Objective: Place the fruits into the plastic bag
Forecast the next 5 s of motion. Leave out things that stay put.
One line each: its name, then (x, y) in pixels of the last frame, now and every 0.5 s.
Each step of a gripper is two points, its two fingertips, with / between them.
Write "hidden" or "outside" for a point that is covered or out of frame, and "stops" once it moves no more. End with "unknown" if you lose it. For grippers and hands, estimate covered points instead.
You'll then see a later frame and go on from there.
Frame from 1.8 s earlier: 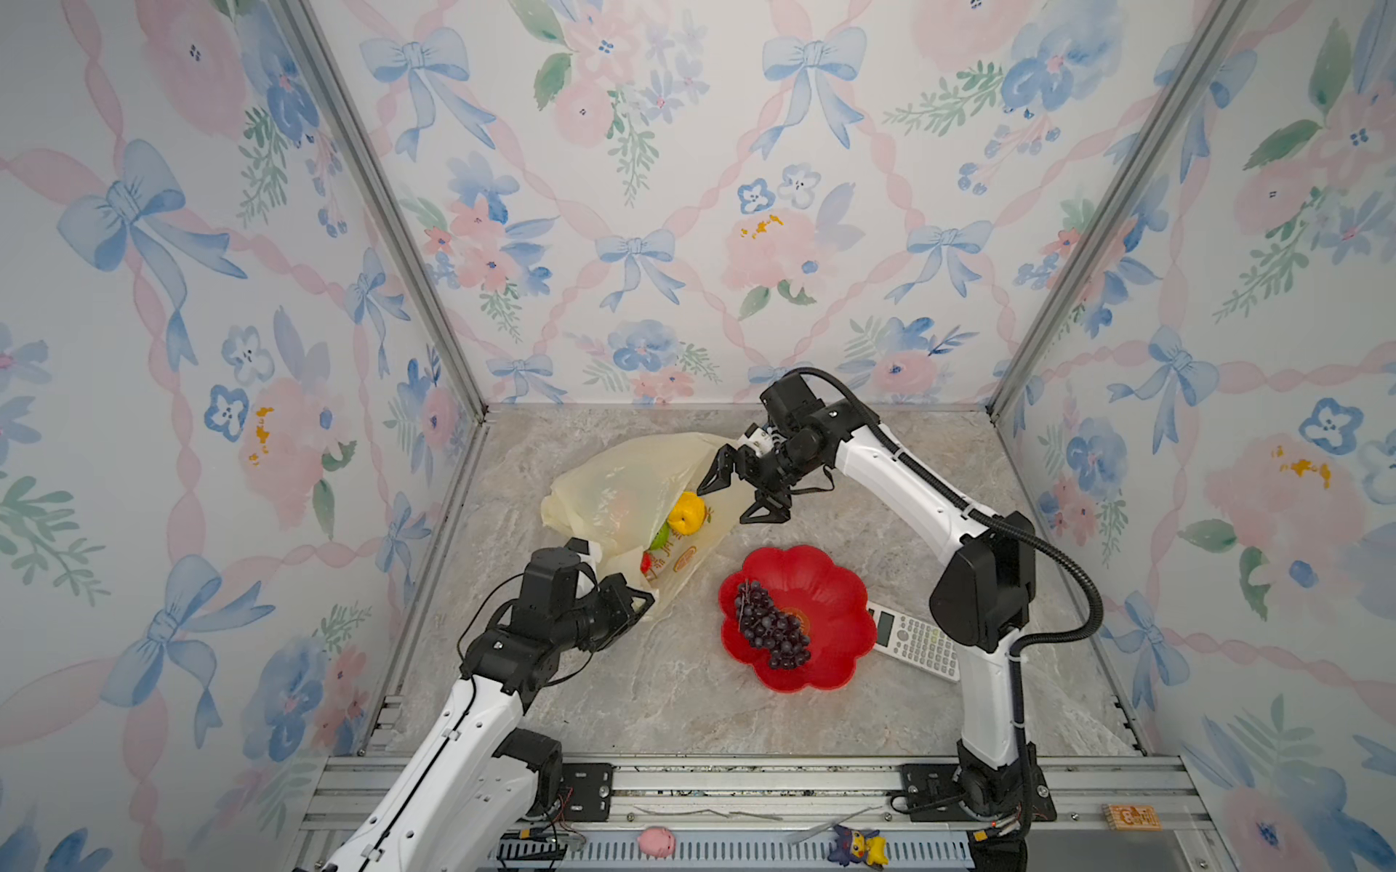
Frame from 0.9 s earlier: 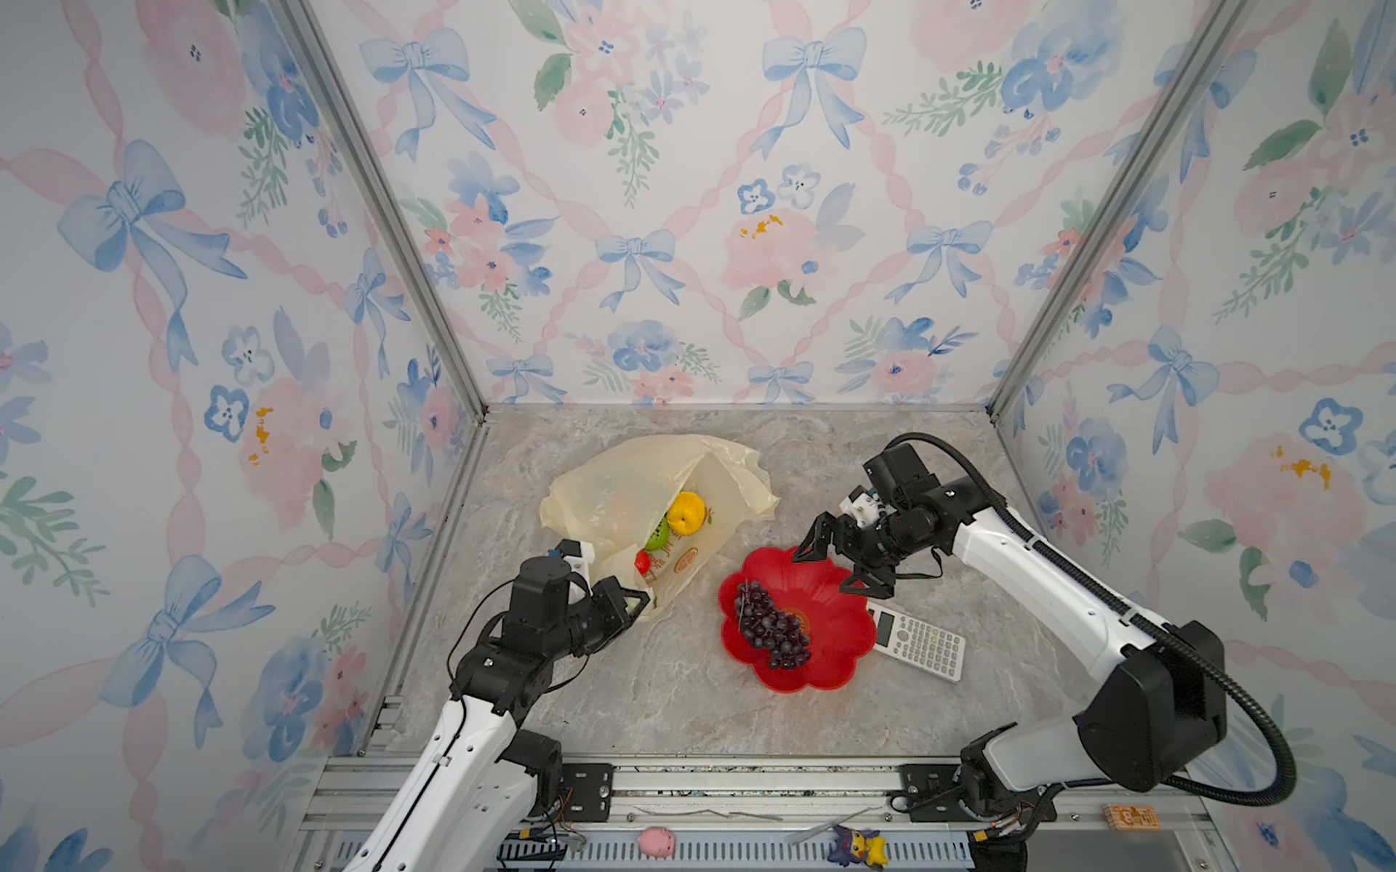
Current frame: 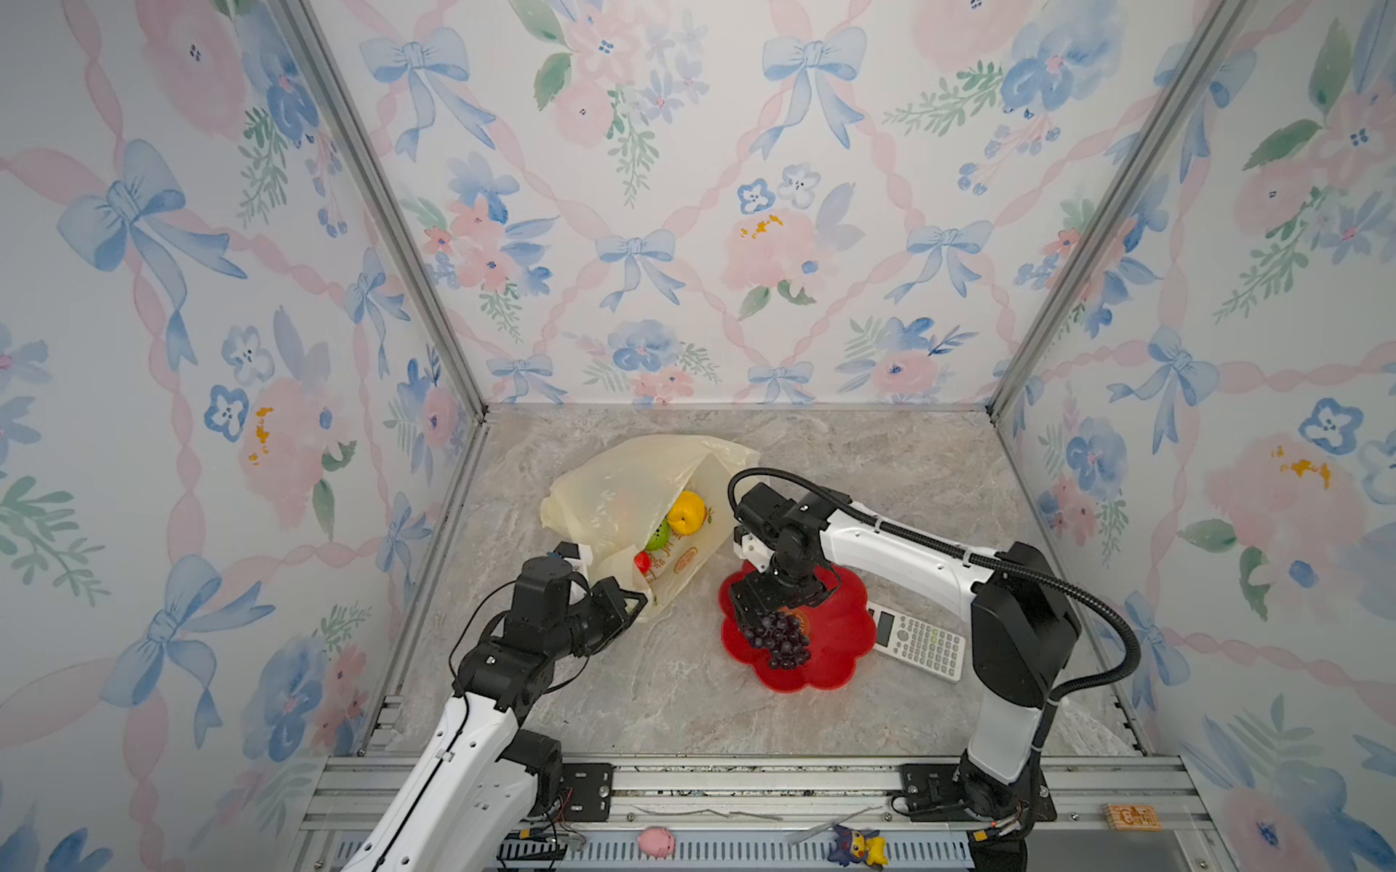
purple grape bunch: (770, 626) (771, 626) (773, 626) (778, 628) (787, 630) (798, 630) (798, 621) (808, 554) (818, 486) (757, 477) (697, 468)
robot's left gripper: (645, 599)/(645, 599) (644, 598)/(644, 597) (644, 598)/(644, 597) (643, 598)/(644, 597) (643, 598)/(644, 597) (642, 597)/(643, 596) (642, 596)/(642, 595) (643, 578)/(644, 577) (652, 561)/(652, 560) (657, 553)/(658, 552) (658, 542)/(658, 542)
robot's right gripper: (741, 625)/(788, 606) (747, 638)/(789, 606) (752, 645)/(791, 610) (756, 637)/(799, 607) (769, 628)/(798, 613) (781, 623)/(800, 618) (781, 602)/(795, 600) (792, 566)/(807, 563) (797, 469)/(813, 465) (736, 424)/(752, 420) (672, 448)/(686, 445)

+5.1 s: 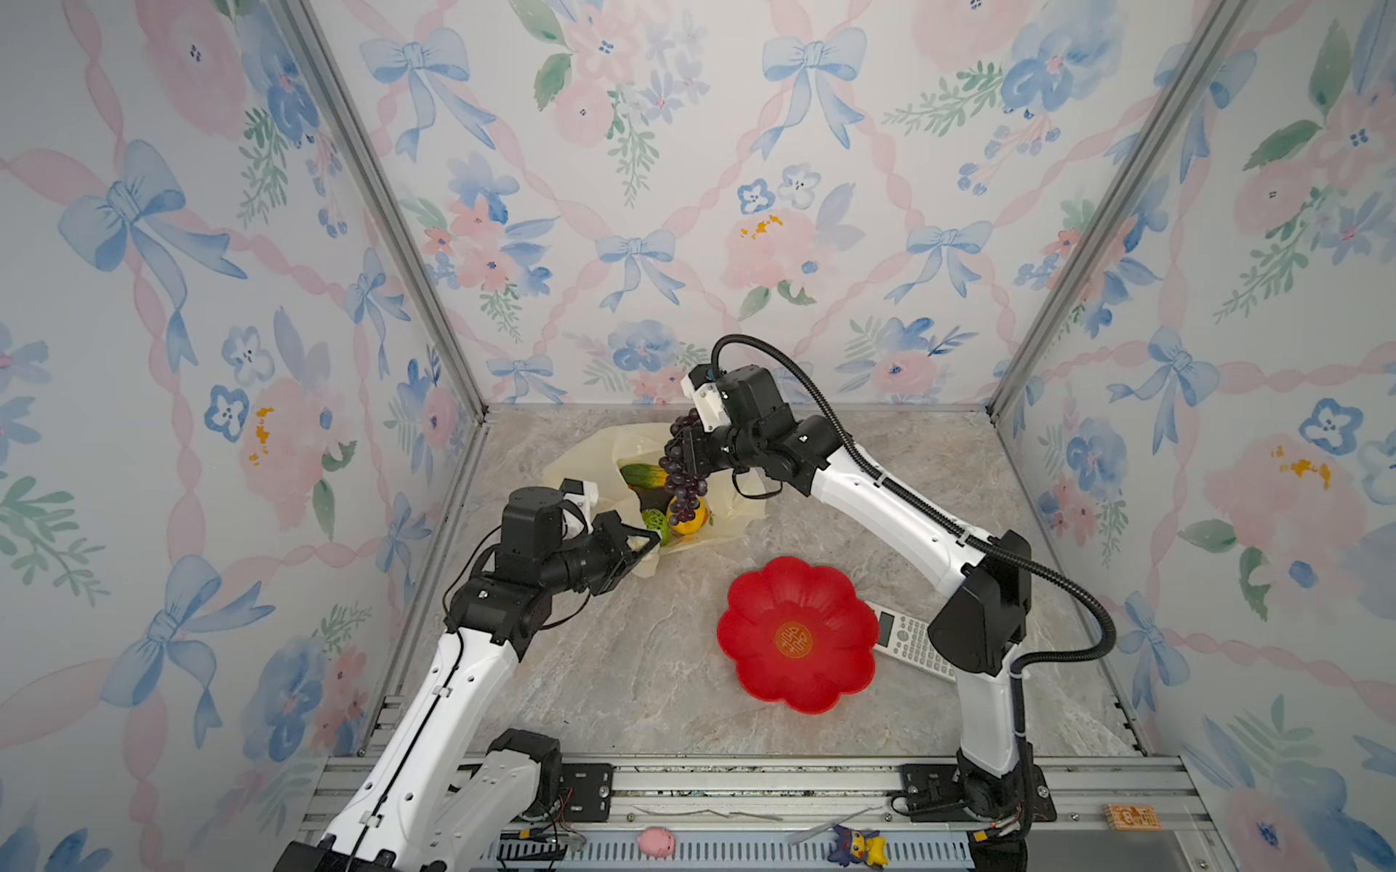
purple grape bunch: (685, 467) (670, 492) (665, 493) (661, 488) stops
robot's left gripper: (658, 538)/(658, 537) (654, 515)/(655, 514) (658, 508)/(658, 507) (657, 506)/(658, 506) (659, 508)/(659, 507) (659, 507)/(659, 506) (652, 510)/(652, 509) stops
robot's right gripper: (664, 450)/(678, 448) (644, 479)/(658, 477) (623, 490)/(637, 487) (637, 467)/(655, 472) (643, 450)/(672, 465) (644, 449)/(675, 463) (640, 444)/(674, 452) (662, 448)/(701, 444) (716, 485)/(763, 466) (715, 518)/(761, 491) (702, 515)/(744, 485)

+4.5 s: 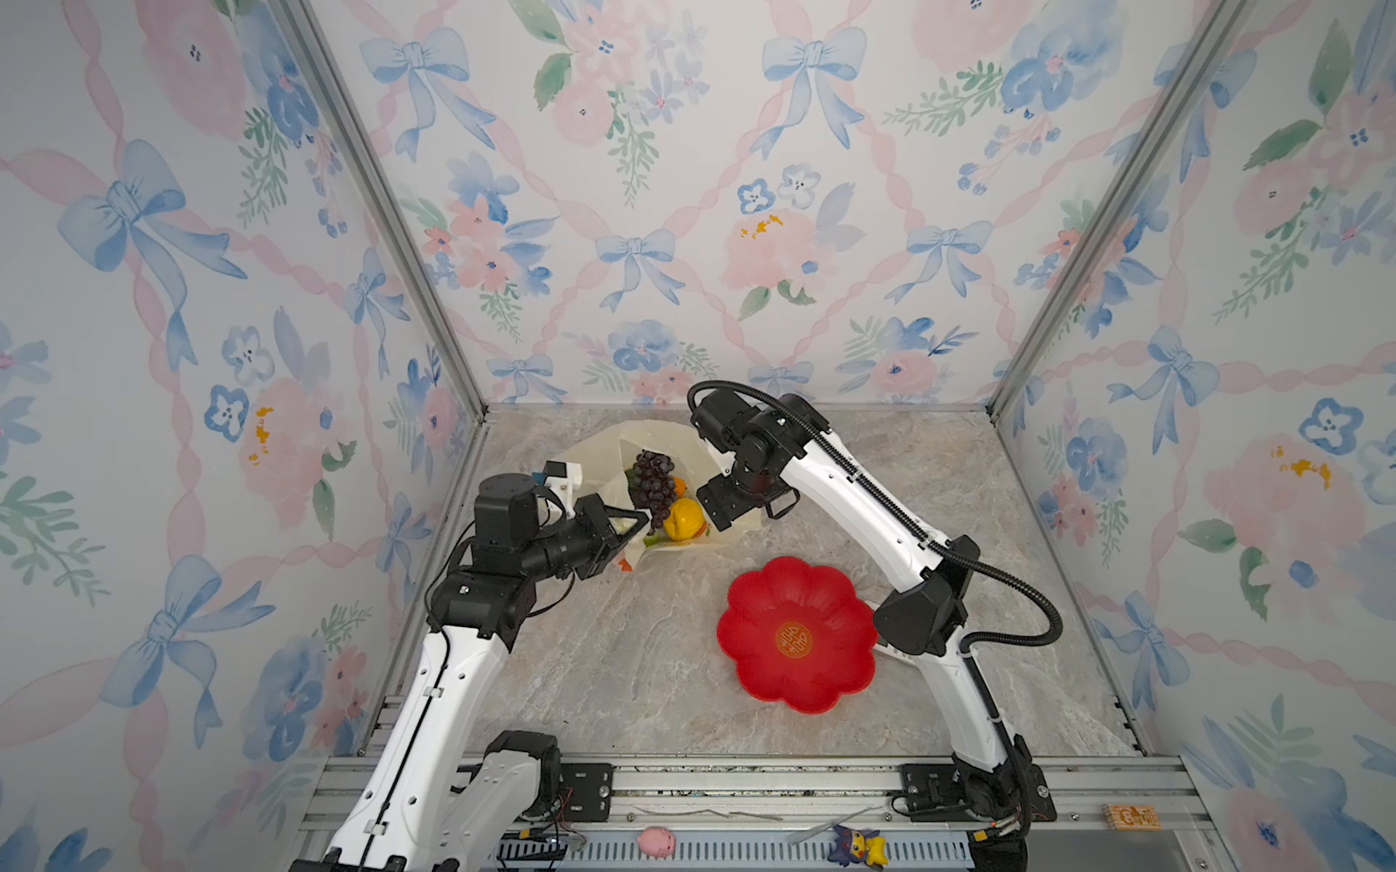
pale yellow plastic bag: (652, 488) (648, 488) (648, 489) (648, 490) (648, 490) (648, 490) (652, 482) (670, 473) (672, 440) (722, 432) (718, 440)
purple grape bunch: (652, 484) (652, 486) (651, 488) (650, 490) (650, 490) (650, 490) (648, 477) (674, 495) hidden (709, 460) hidden
robot's left gripper: (646, 518)/(647, 518) (645, 518)/(646, 517) (644, 520)/(644, 519) (643, 520)/(643, 520) (642, 520)/(642, 519) (641, 522)/(641, 521) (633, 510)/(633, 509) (604, 433)/(604, 432) (590, 349)/(590, 347) (609, 366)/(609, 365) (614, 372)/(614, 371)
robot's right gripper: (715, 518)/(761, 491) (702, 515)/(744, 485) (699, 528)/(736, 494) (710, 524)/(741, 491) (716, 523)/(737, 496) (730, 507)/(731, 505) (728, 422)/(730, 422) (700, 360)/(701, 360) (748, 304)/(748, 305) (766, 301)/(767, 302) (764, 321)/(765, 321)

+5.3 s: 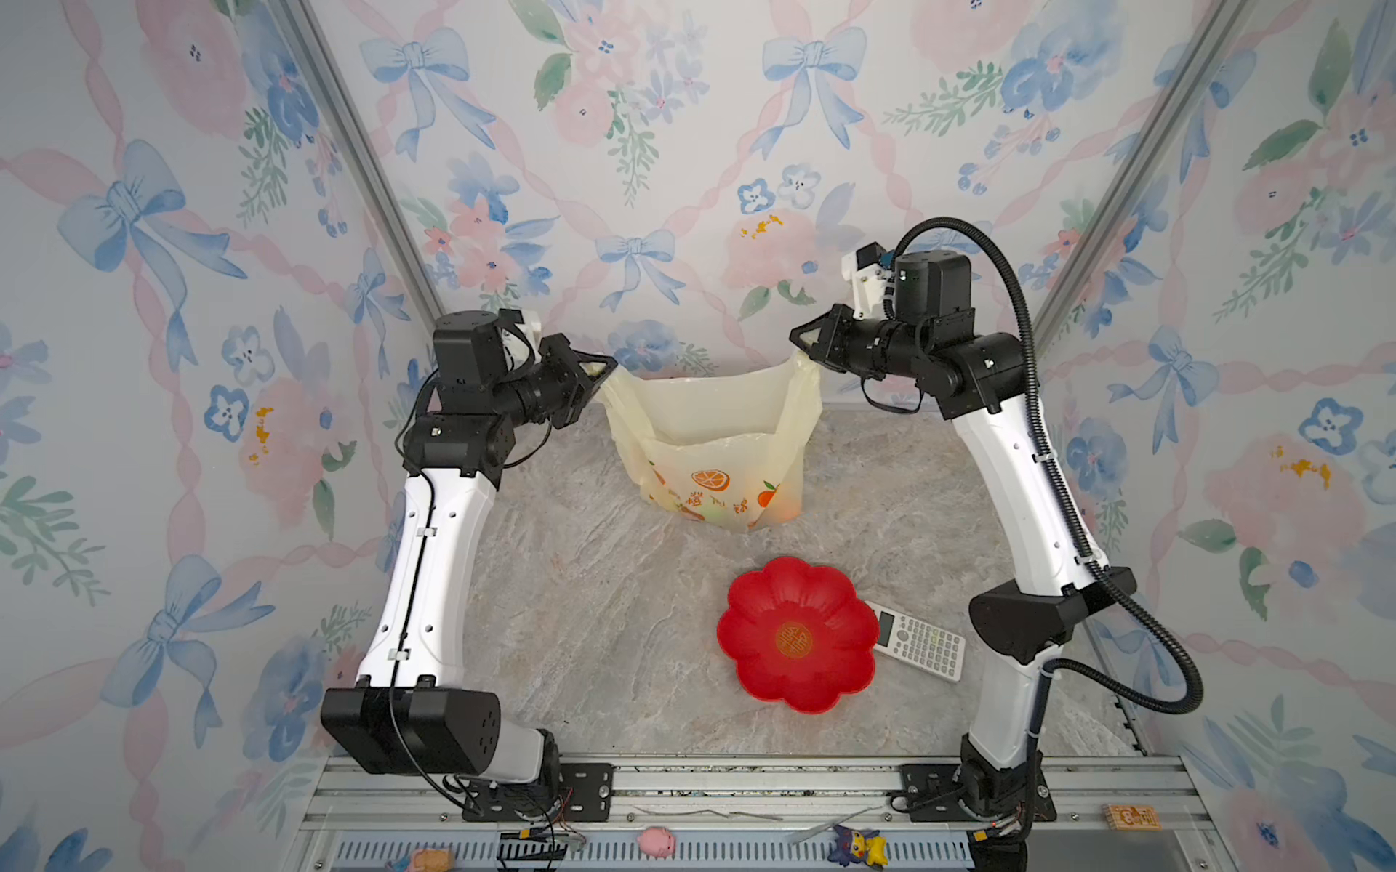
pale yellow plastic bag: (715, 445) (746, 459) (758, 467) (764, 482) (768, 497) (767, 506) (762, 513) (757, 521) (760, 504) stops
robot's left gripper: (616, 363)/(617, 361) (665, 365)/(666, 364) (717, 379)/(718, 378) (805, 433)/(806, 433) (849, 464)/(850, 463) (842, 484)/(859, 479) (807, 518)/(823, 514) (792, 511)/(814, 506) (764, 461)/(794, 451) (736, 436)/(765, 422) (630, 391)/(666, 374)
robot's right gripper: (792, 334)/(794, 335) (809, 343)/(810, 343) (820, 357)/(822, 358) (812, 363)/(813, 364) (817, 376)/(818, 378) (818, 408)/(825, 416) (817, 455)/(825, 464) (815, 464)/(828, 478) (827, 406)/(850, 426) (847, 371)/(878, 393) (895, 347)/(941, 366)

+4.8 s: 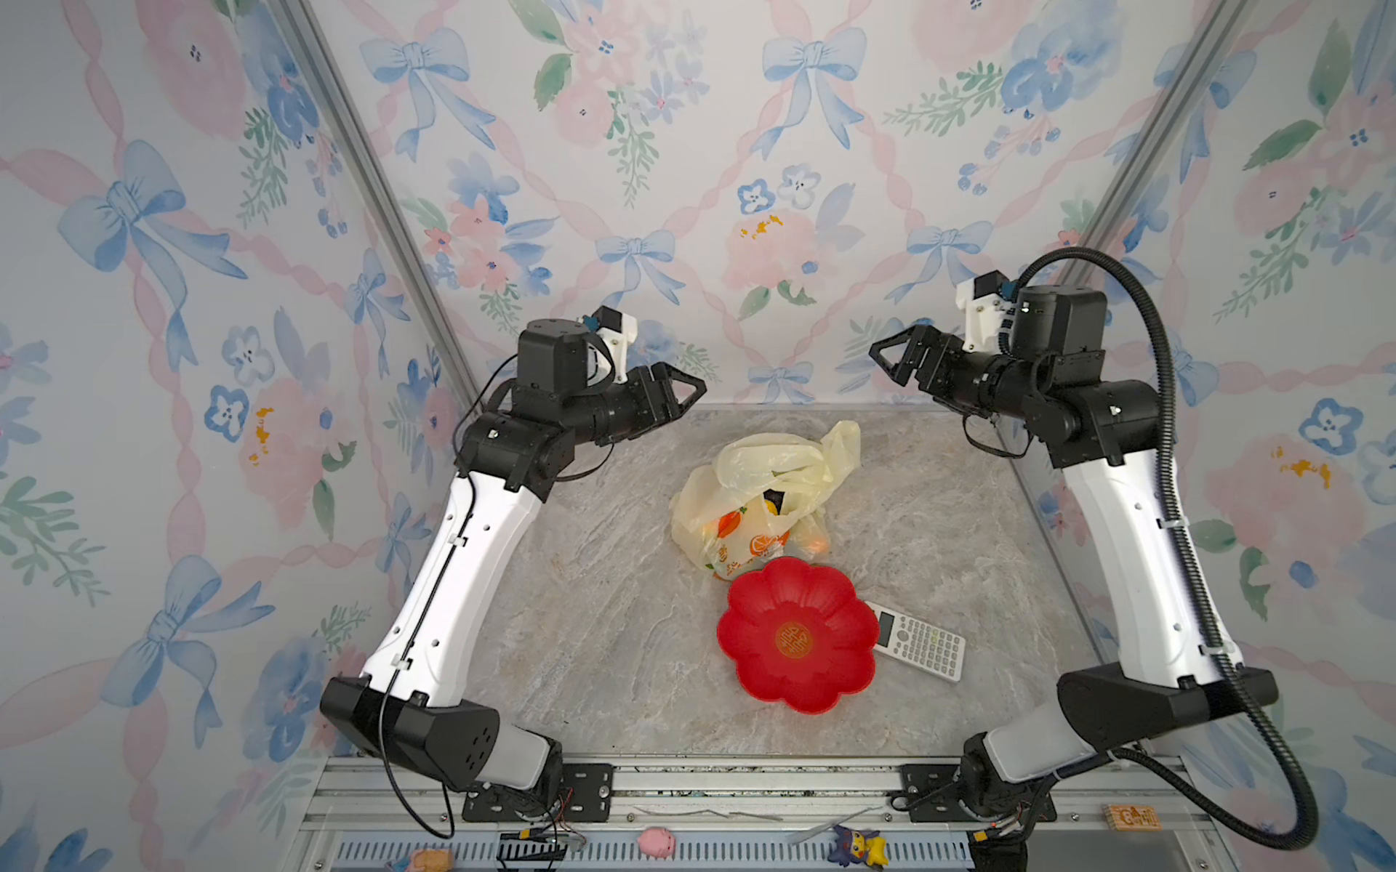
robot's left gripper: (676, 402)/(705, 387) (595, 396)/(645, 374) (535, 449)/(591, 427) (512, 519)/(572, 503) (503, 545)/(563, 528) (504, 553)/(564, 536) (497, 560)/(555, 543) (518, 561)/(574, 550) (537, 538)/(591, 535) stops
robot's right gripper: (872, 349)/(916, 372) (913, 380)/(959, 394) (946, 409)/(1009, 406) (939, 484)/(1000, 488) (912, 537)/(967, 538) (905, 526)/(957, 527) (898, 531)/(947, 531) stops

